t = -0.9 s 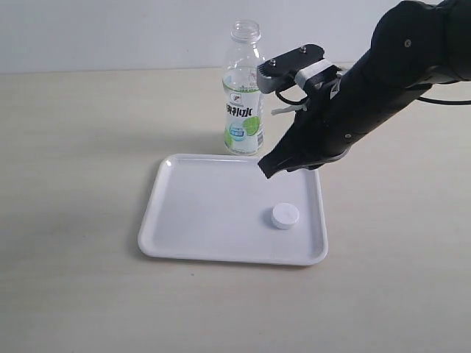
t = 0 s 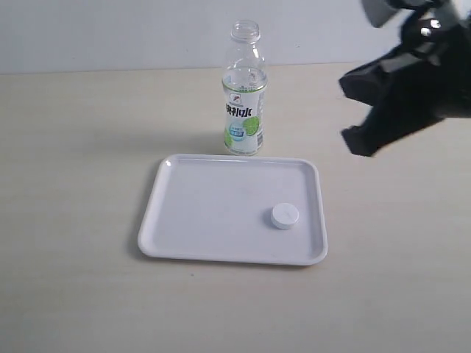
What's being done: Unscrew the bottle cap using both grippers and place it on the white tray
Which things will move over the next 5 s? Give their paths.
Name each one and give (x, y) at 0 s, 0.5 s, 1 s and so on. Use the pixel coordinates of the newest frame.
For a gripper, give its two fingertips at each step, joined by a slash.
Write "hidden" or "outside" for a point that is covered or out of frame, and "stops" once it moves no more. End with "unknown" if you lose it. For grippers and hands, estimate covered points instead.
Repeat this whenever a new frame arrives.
robot's right gripper: (344, 88)/(344, 88) outside outside outside outside outside stops

